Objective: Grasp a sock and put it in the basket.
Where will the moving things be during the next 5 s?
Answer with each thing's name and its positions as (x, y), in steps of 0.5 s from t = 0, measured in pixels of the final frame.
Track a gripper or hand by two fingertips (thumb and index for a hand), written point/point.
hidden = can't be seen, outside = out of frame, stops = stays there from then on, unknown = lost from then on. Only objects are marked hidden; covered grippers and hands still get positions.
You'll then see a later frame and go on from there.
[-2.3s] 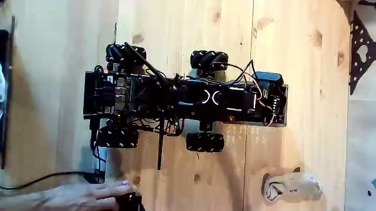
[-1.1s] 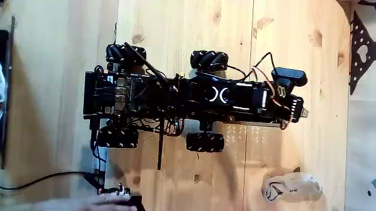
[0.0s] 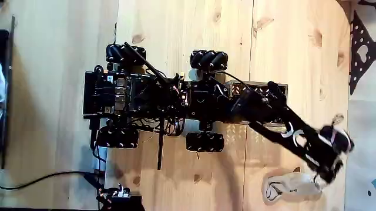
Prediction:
white sock: (292, 186) (292, 186) (292, 186) (292, 186) (292, 186) (292, 186) (292, 187) (299, 183) (319, 171) (338, 160) (351, 149)
gripper: (322, 169)/(332, 177) (309, 190)/(328, 206) (308, 192)/(326, 207) (305, 193)/(323, 207) (311, 189)/(328, 202) (308, 188)/(326, 200) (295, 187)/(311, 197) (297, 187)/(298, 187) (337, 165)/(337, 165) (360, 154)/(360, 154) (371, 147)/(372, 147)

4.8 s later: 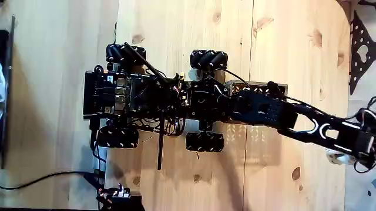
white sock: (349, 154) (354, 142) (359, 131) (331, 117) (307, 110) (294, 110) (283, 112) (272, 113) (265, 114) (265, 113) (271, 113)
gripper: (364, 152)/(365, 152) (371, 142)/(372, 142) (369, 134)/(370, 135) (342, 115)/(343, 115) (318, 109)/(318, 109) (296, 108)/(296, 108) (287, 112)/(288, 112) (276, 116)/(276, 116) (263, 112)/(263, 112) (264, 114)/(286, 101) (265, 120)/(281, 101)

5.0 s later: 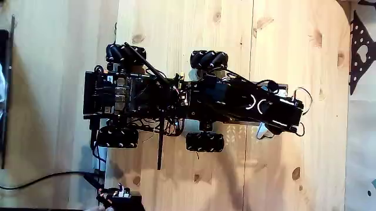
white sock: (271, 113) (269, 113) (274, 114) (276, 115) (276, 116) (265, 117) (262, 117) stops
human hand: (103, 210)/(112, 209) outside (110, 210)/(120, 206) (122, 209)/(118, 201) (122, 205)/(117, 196) (114, 209)/(116, 192) (115, 209)/(122, 188) (119, 206)/(129, 183) (121, 207)/(132, 180) outside outside
gripper: (265, 120)/(281, 101) (261, 121)/(271, 100) (271, 118)/(280, 96) (272, 121)/(279, 98) (274, 122)/(280, 99) (287, 108)/(292, 83) (300, 91)/(323, 88) (293, 109)/(295, 109) (272, 111)/(273, 111) stops

